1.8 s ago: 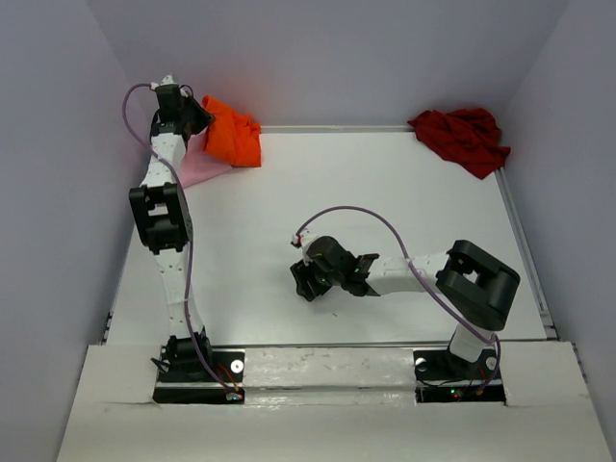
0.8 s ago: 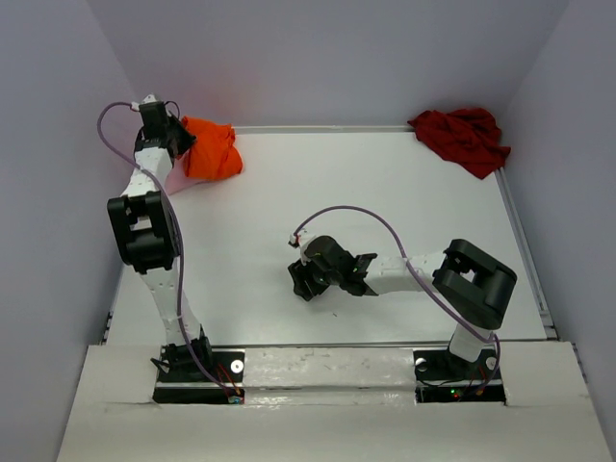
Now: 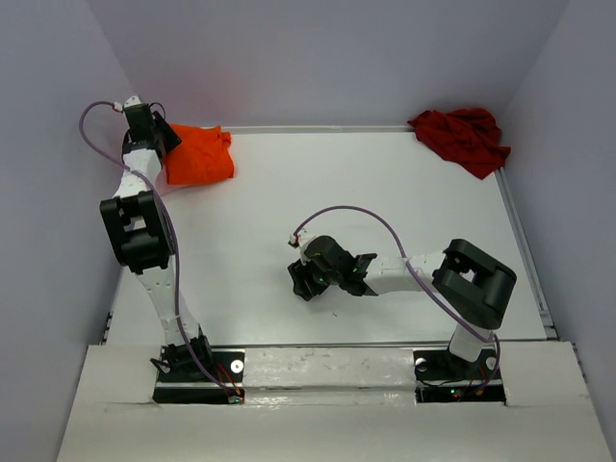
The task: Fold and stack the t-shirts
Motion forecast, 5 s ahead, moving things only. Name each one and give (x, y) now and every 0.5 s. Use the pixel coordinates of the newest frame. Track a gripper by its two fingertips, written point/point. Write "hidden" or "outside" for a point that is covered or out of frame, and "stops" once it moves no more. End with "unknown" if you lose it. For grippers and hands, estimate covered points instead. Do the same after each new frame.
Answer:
dark red t-shirt: (463, 139) (463, 139) (463, 139) (463, 139) (462, 140) (460, 142) (458, 144) (456, 147) (454, 149) (452, 151) (451, 153)
robot's left gripper: (166, 147)/(176, 140) (154, 159)/(170, 147) (147, 135)/(164, 121) (194, 131)/(203, 119) (204, 157)/(202, 146) (204, 157)/(199, 147) (198, 98)/(207, 88) (243, 151)/(262, 148) (247, 167)/(269, 168) (254, 169)/(275, 170) (256, 166)/(277, 167)
robot's right gripper: (294, 293)/(305, 282) (294, 293)/(305, 282) (293, 293)/(304, 282) (292, 293)/(304, 282) (290, 292)/(302, 281) (288, 292)/(299, 280) (288, 291)/(299, 280) (302, 264)/(319, 254) (336, 154)/(357, 153) (387, 127)/(406, 127) (441, 137)/(459, 137)

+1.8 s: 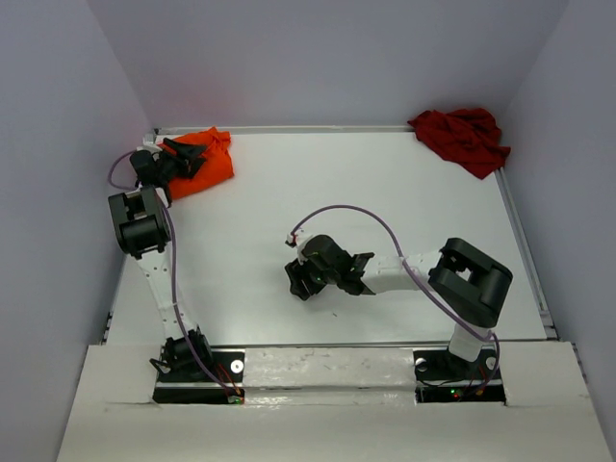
dark red t-shirt: (463, 139) (461, 141) (459, 143) (457, 145) (455, 148) (453, 150) (451, 152) (450, 155) (448, 157) (446, 159) (444, 162)
robot's left gripper: (205, 157)/(206, 145) (204, 158)/(199, 148) (201, 135)/(201, 123) (216, 112)/(233, 105) (251, 162)/(273, 162) (255, 170)/(276, 171) (253, 168)/(274, 168) (258, 166)/(278, 167) stops
robot's right gripper: (291, 293)/(302, 281) (289, 292)/(301, 281) (288, 292)/(299, 280) (298, 291)/(311, 280) (311, 198)/(331, 192) (363, 123)/(383, 124) (413, 140)/(431, 139) (472, 145)/(494, 148) (474, 150)/(477, 151) (456, 155)/(462, 158) (447, 147)/(467, 160)

